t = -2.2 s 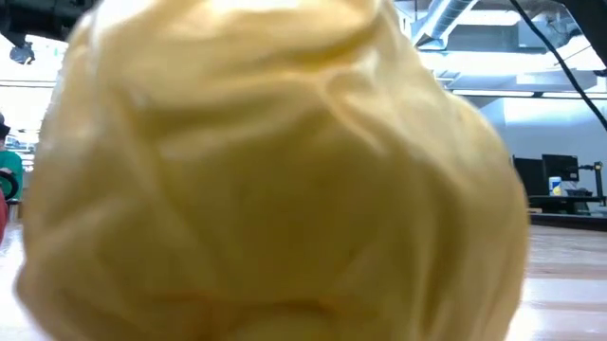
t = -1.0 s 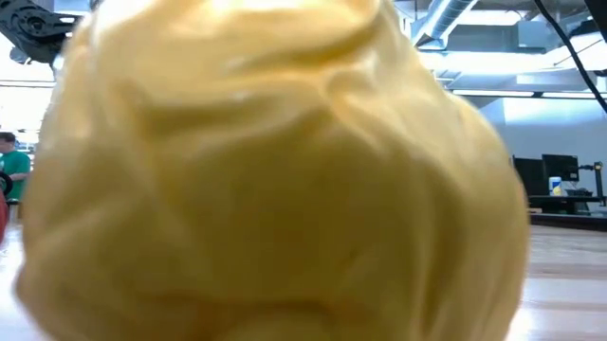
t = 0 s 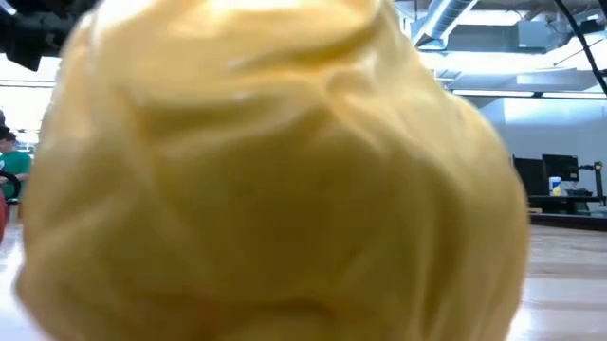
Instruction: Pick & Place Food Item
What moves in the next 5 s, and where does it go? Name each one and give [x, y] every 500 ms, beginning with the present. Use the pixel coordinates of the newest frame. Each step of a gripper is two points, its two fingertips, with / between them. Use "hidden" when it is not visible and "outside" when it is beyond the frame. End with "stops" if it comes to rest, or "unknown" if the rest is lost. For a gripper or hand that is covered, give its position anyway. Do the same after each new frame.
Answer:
yellow toy fruit: [273, 180] [273, 180] [277, 182] [278, 181] [244, 162] [216, 147] hidden hidden [170, 44] [200, 47] [204, 48]
left gripper: outside outside outside outside outside [158, 32]/[186, 64] [163, 34]/[190, 64] [175, 27]/[195, 54] [182, 21]/[199, 47] [142, 0]/[176, 15] [199, 18]/[201, 55]
right gripper: outside outside outside outside outside [232, 64]/[275, 99] outside outside [169, 34]/[182, 45] [195, 44]/[205, 50] [200, 43]/[210, 50]

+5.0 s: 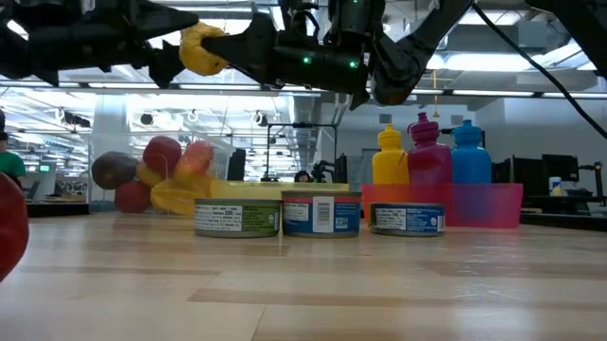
yellow toy fruit: [204, 48] [207, 54] [208, 61] [206, 76] [193, 86] [176, 106] [173, 141] [176, 153] stops
left gripper: [199, 18]/[201, 55] [213, 24]/[206, 57] [217, 32]/[207, 59] [218, 48]/[205, 68] [208, 68]/[192, 73] [193, 97]/[175, 91] [188, 112]/[165, 106] [200, 96]/[177, 95] [201, 64]/[216, 85] [95, 38]/[142, 97] [47, 6]/[126, 37]
right gripper: [200, 43]/[210, 50] [203, 47]/[213, 54] [205, 50]/[214, 59] [200, 64]/[214, 77] [200, 85]/[219, 101] [201, 97]/[222, 116] [200, 97]/[221, 115] [197, 89]/[212, 110] [188, 99]/[188, 124] [242, 110]/[241, 99] [265, 126]/[256, 115]

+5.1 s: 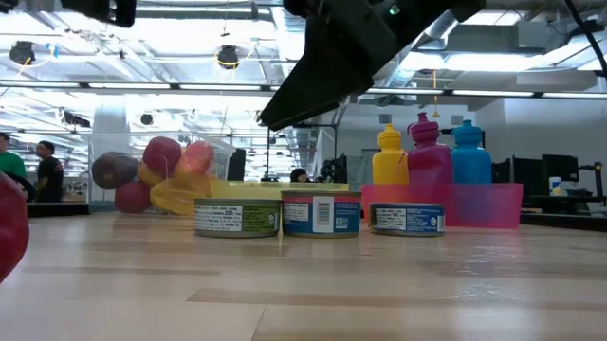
red toy fruit: [4, 226] [4, 226] [4, 226] [4, 226] [4, 226] [1, 229] hidden [19, 15] [73, 45] [140, 83] [193, 117]
left gripper: [38, 0]/[123, 25] [46, 58]/[107, 68] [58, 114]/[98, 108] [85, 161]/[115, 136] [80, 201]/[103, 169] [23, 221]/[54, 187] [2, 240]/[16, 208] [0, 91]/[21, 73] [64, 73]/[75, 61] [145, 99]/[140, 90] [208, 121]/[189, 116]
right gripper: [269, 130]/[259, 118] [280, 136]/[270, 125] [290, 140]/[279, 130] [292, 137]/[282, 128] [292, 136]/[283, 128] [292, 136]/[283, 128] [292, 136]/[283, 128] [289, 129]/[274, 118] [268, 104]/[265, 104] [243, 74]/[256, 90] [223, 52]/[250, 79]

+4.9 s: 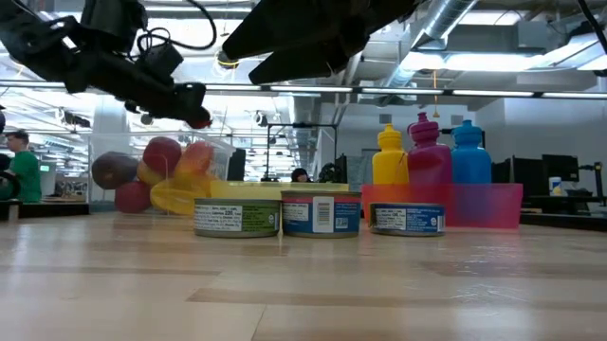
red toy fruit: [194, 113] [185, 134] [183, 146] stops
blue can with red stripe: [321, 214] [321, 214] [321, 214] [321, 214] [319, 214] [318, 213] [315, 199] [295, 160] [297, 161] [308, 183] [312, 200]
left gripper: [210, 119]/[192, 114] [200, 129]/[176, 123] [218, 100]/[189, 100] [200, 44]/[206, 62] [166, 16]/[202, 41] [146, 26]/[185, 47] stops
right gripper: [223, 51]/[249, 79] [225, 55]/[250, 81] [235, 68]/[256, 88] [292, 129]/[294, 126] [331, 206]/[318, 178] [329, 214]/[320, 193] [321, 191]/[317, 177] [297, 152]/[303, 148] [294, 154]/[304, 153] [302, 174]/[311, 173] [306, 190]/[314, 186]

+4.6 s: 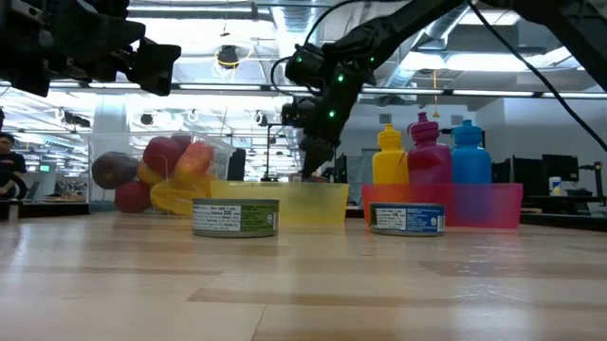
blue can with red stripe: [310, 188] [313, 203] [313, 203] [313, 203] [313, 203] [313, 203] hidden hidden [313, 203] stops
green-labelled can: [235, 218] [235, 218] [235, 218] [235, 218] [235, 218] [236, 217] [237, 214] [243, 196] [259, 166] [272, 163] [277, 180]
left gripper: [145, 28]/[182, 50] [145, 28]/[182, 50] [146, 32]/[182, 52] [147, 43]/[181, 62] [148, 44]/[182, 63] [150, 46]/[183, 64] [153, 49]/[184, 67] [155, 50]/[185, 69] [155, 50]/[186, 69] [155, 52]/[186, 70] [155, 56]/[186, 74]
right gripper: [303, 179]/[312, 177] [306, 192]/[314, 189] [282, 162]/[287, 156] [270, 161]/[260, 151] [251, 193]/[244, 174] [237, 218]/[232, 192] [239, 213]/[236, 192] [246, 198]/[244, 177] [262, 173]/[258, 154] [275, 165]/[271, 156] [283, 176]/[280, 168]

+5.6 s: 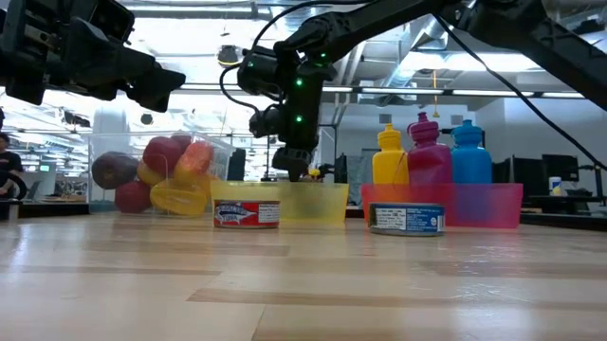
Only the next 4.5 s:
left gripper: [156, 61]/[186, 78] [159, 64]/[187, 81] [167, 57]/[189, 73] [164, 55]/[182, 72] [161, 50]/[180, 67] [160, 38]/[179, 54] [159, 47]/[180, 62] stops
right gripper: [292, 189]/[290, 183] [264, 157]/[269, 150] [203, 155]/[211, 151] [155, 164]/[164, 163] [126, 148]/[135, 150] [130, 119]/[137, 123] [212, 156]/[216, 153] [263, 187]/[259, 171] [266, 197]/[258, 179] [266, 222]/[255, 201]

